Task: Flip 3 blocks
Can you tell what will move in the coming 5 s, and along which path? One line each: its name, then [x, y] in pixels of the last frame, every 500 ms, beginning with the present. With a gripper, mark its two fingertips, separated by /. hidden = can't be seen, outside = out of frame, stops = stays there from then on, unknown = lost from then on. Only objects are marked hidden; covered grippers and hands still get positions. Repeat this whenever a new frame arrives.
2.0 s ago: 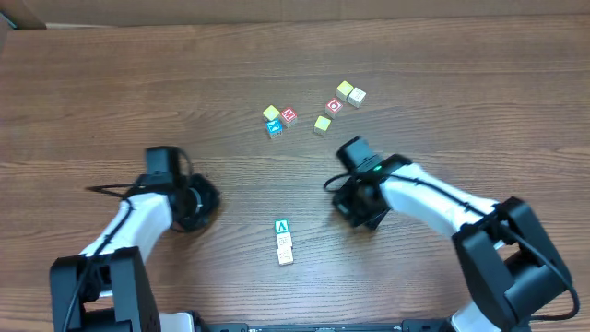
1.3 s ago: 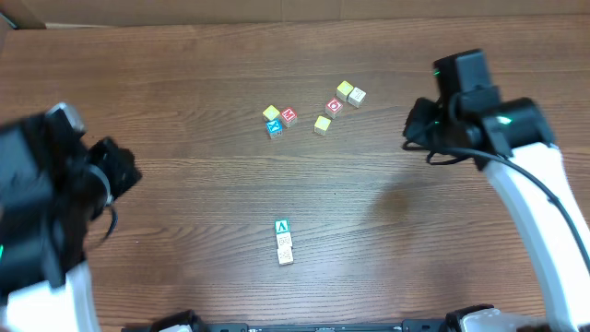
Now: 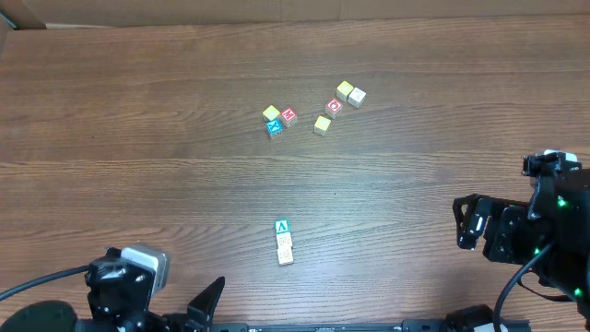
robot's left gripper: [153, 249]/[215, 271] [155, 254]/[216, 276] [155, 254]/[216, 276] [155, 255]/[217, 276] [155, 254]/[216, 276] [155, 254]/[216, 276] [155, 254]/[216, 276] [155, 254]/[216, 276] [155, 254]/[216, 276] [155, 254]/[216, 276] [156, 209]/[219, 237]
robot's right gripper: [456, 205]/[519, 213] [456, 205]/[519, 213] [457, 205]/[520, 214] [508, 246]/[572, 247] [453, 197]/[503, 183] [420, 189]/[463, 179] [423, 189]/[465, 185] stops

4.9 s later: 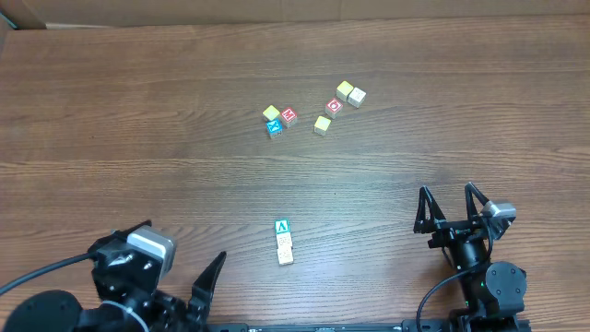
robot's left gripper: [153, 217]/[216, 243] [194, 193]/[246, 224] [209, 188]/[256, 217] [203, 191]/[249, 210] [174, 196]/[220, 195] stops

